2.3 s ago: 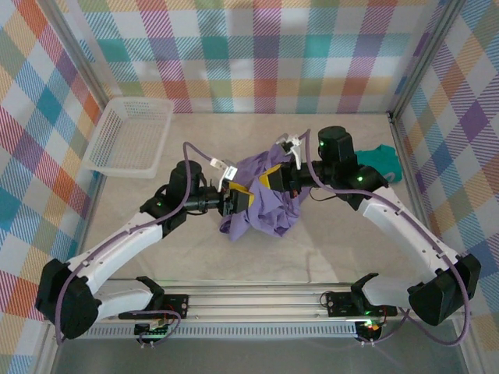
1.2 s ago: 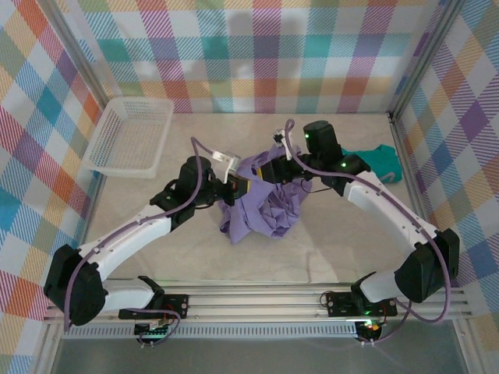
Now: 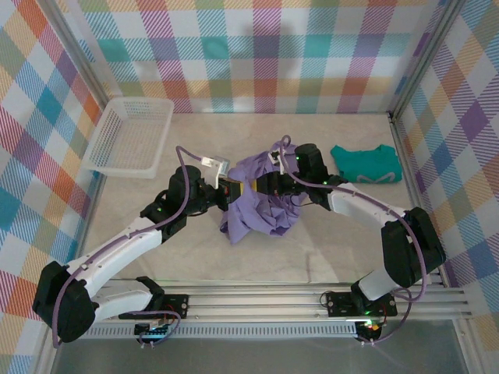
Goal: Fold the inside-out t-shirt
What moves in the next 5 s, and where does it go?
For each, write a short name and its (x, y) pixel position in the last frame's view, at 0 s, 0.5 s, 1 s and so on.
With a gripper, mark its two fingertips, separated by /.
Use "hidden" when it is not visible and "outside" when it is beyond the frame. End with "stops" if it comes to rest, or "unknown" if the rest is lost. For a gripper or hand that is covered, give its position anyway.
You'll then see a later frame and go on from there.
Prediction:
robot's left gripper: (242, 184)/(243, 185) (240, 190)/(240, 190) (217, 205)/(231, 208) (202, 211)/(219, 209) (219, 218)/(233, 216) (234, 218)/(243, 215) (235, 220)/(244, 215) (235, 225)/(243, 221) (240, 220)/(245, 217) stops
robot's right gripper: (252, 186)/(254, 186) (259, 176)/(259, 176) (255, 184)/(255, 184) (256, 218)/(256, 218) (283, 200)/(284, 200) (292, 199)/(293, 199) stops

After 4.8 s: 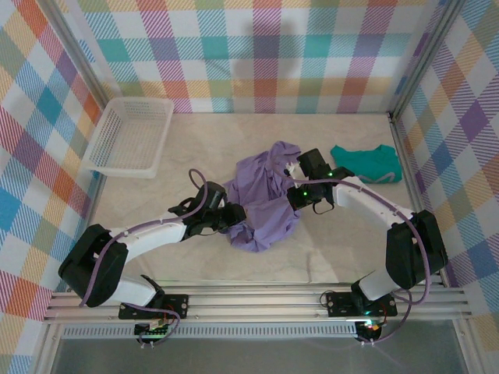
robot's left gripper: (239, 218)/(245, 216) (241, 217)/(246, 214) (239, 217)/(244, 215) (239, 219)/(244, 217) (244, 217)/(244, 217) (238, 212)/(239, 212) (236, 217)/(241, 215) (238, 218)/(243, 216) (243, 216)/(243, 216) (216, 177)/(216, 177) (216, 177)/(216, 177)
robot's right gripper: (291, 200)/(292, 199) (291, 200)/(291, 200) (291, 200)/(291, 200) (291, 200)/(291, 200) (291, 200)/(291, 199) (290, 196)/(290, 195) (289, 197)/(290, 197) (289, 198)/(290, 197) (289, 198)/(290, 197) (290, 180)/(291, 180) (282, 176)/(283, 176)

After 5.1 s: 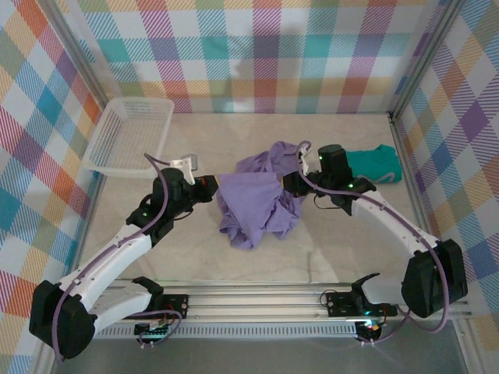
purple t-shirt: (261, 195) (249, 190) (247, 191) (246, 191) (245, 190) (228, 178) (224, 177) (231, 186) stops
robot's left gripper: (215, 178)/(215, 178) (175, 151)/(175, 151) (169, 152)/(169, 152) (169, 155)/(169, 154) (168, 155)/(168, 155) (110, 107)/(110, 107) (107, 135)/(107, 135) (129, 151)/(129, 151) (131, 150)/(131, 150) (134, 150)/(134, 150) (135, 150)/(136, 149)
robot's right gripper: (282, 180)/(284, 180) (287, 168)/(302, 166) (266, 181)/(277, 178) (260, 197)/(271, 192) (268, 198)/(269, 198) (302, 135)/(302, 135) (321, 148)/(322, 148) (302, 122)/(302, 122) (300, 168)/(308, 170) (282, 203)/(289, 204) (280, 201)/(286, 202)

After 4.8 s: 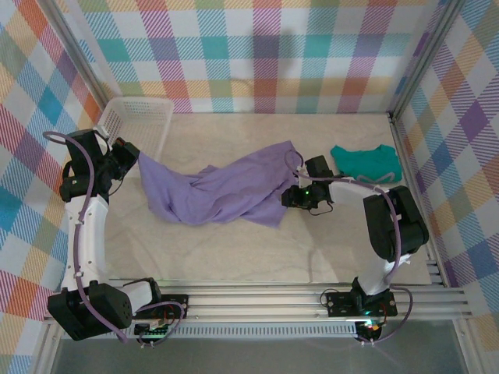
purple t-shirt: (228, 187) (227, 186) (227, 186) (225, 182) (227, 164) (234, 148) (228, 115) (206, 91) (211, 150) (235, 177) (243, 182)
robot's left gripper: (135, 150)/(136, 149) (136, 150)/(136, 149) (136, 150)/(136, 149) (136, 149)/(136, 149) (56, 88)/(56, 88) (95, 85)/(95, 85) (82, 24)/(82, 24) (52, 35)/(52, 35) (2, 37)/(2, 37) (133, 44)/(133, 44) (166, 83)/(180, 76)
robot's right gripper: (282, 203)/(290, 204) (279, 200)/(284, 201) (277, 191)/(281, 192) (286, 179)/(286, 179) (356, 96)/(357, 95) (349, 88)/(349, 88) (354, 24)/(355, 24) (357, 57)/(358, 57) (399, 75)/(400, 74) (338, 67)/(338, 67) (311, 96)/(320, 96)

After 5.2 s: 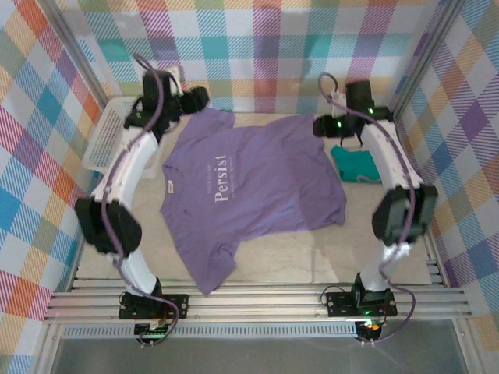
robot's left gripper: (189, 99)/(205, 95) (306, 219)/(313, 234) (312, 219)/(312, 219) (287, 216)/(287, 216) (289, 219)/(289, 219) (283, 204)/(283, 204) (280, 207)/(280, 207) (280, 208)/(280, 208) (275, 203)/(275, 203) (268, 194)/(269, 194) (269, 196)/(269, 196)
robot's right gripper: (316, 129)/(328, 129) (332, 205)/(344, 209) (335, 203)/(335, 204) (311, 201)/(319, 203) (308, 221)/(314, 223) (312, 194)/(316, 194) (310, 200)/(322, 200) (309, 198)/(312, 198) (303, 185)/(304, 185) (292, 177)/(292, 177) (302, 177)/(306, 176)

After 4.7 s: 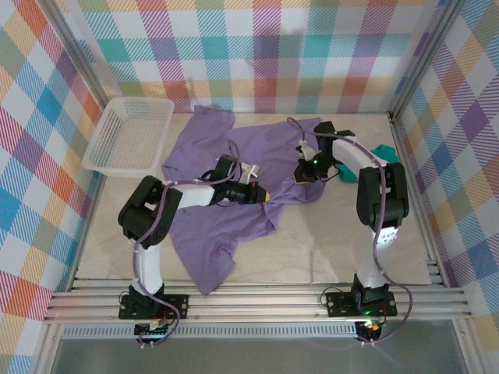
purple t-shirt: (235, 184) (235, 184) (235, 184) (235, 184) (235, 184) (235, 184) (235, 184) (236, 184) (236, 184) (236, 184) (243, 170)
robot's left gripper: (268, 198)/(268, 198) (269, 196)/(269, 196) (270, 197)/(270, 197) (271, 199)/(271, 199) (271, 199)/(271, 199) (272, 199)/(272, 199) (273, 200)/(274, 200) (285, 202)/(285, 202) (286, 201)/(289, 202) (216, 218)/(226, 216) (233, 183)/(242, 181)
robot's right gripper: (296, 181)/(296, 181) (300, 180)/(308, 180) (291, 179)/(301, 178) (292, 180)/(298, 180) (293, 181)/(299, 180) (294, 184)/(298, 184) (297, 180)/(298, 180) (310, 182)/(310, 182) (321, 177)/(322, 177) (323, 168)/(324, 168) (334, 162)/(334, 162)

